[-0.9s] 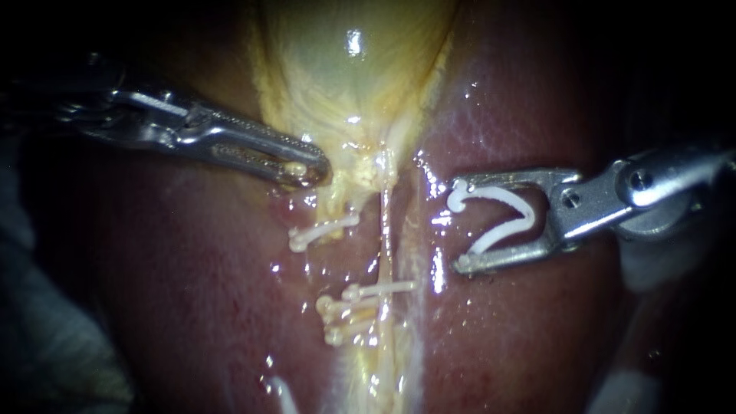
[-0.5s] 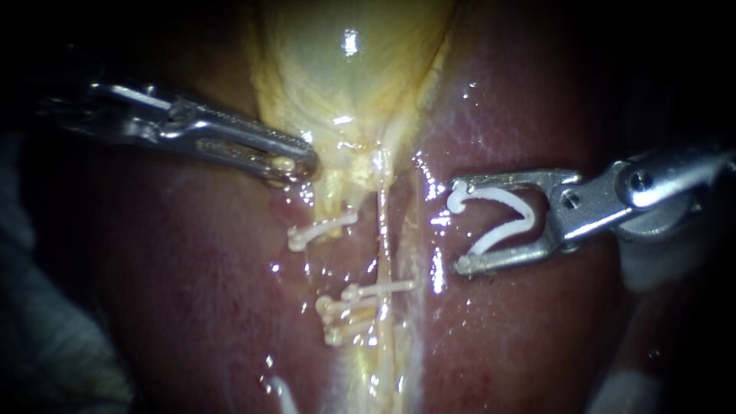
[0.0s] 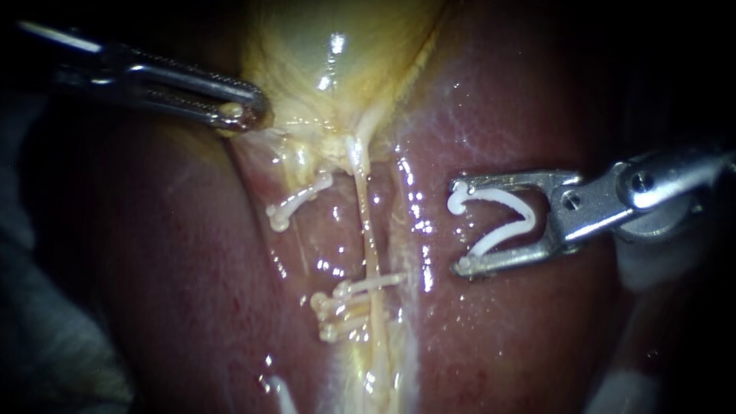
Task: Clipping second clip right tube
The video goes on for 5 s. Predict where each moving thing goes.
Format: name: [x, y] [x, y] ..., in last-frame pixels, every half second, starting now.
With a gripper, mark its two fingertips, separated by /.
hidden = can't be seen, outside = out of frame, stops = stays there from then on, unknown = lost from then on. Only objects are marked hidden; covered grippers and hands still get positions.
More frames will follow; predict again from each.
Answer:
white surgical clip: [492, 221] [483, 227] [456, 246] [429, 244] [409, 245] [384, 248] [359, 265] [352, 290] stops
right gripper: [453, 185]/[455, 270] [442, 194]/[445, 276] [415, 220]/[417, 292] [391, 223]/[387, 282] [377, 228]/[370, 280] [352, 236]/[342, 282] [326, 254]/[321, 301] [315, 278]/[315, 329] [312, 284]/[316, 330] [310, 290]/[315, 324] [308, 296]/[313, 318]

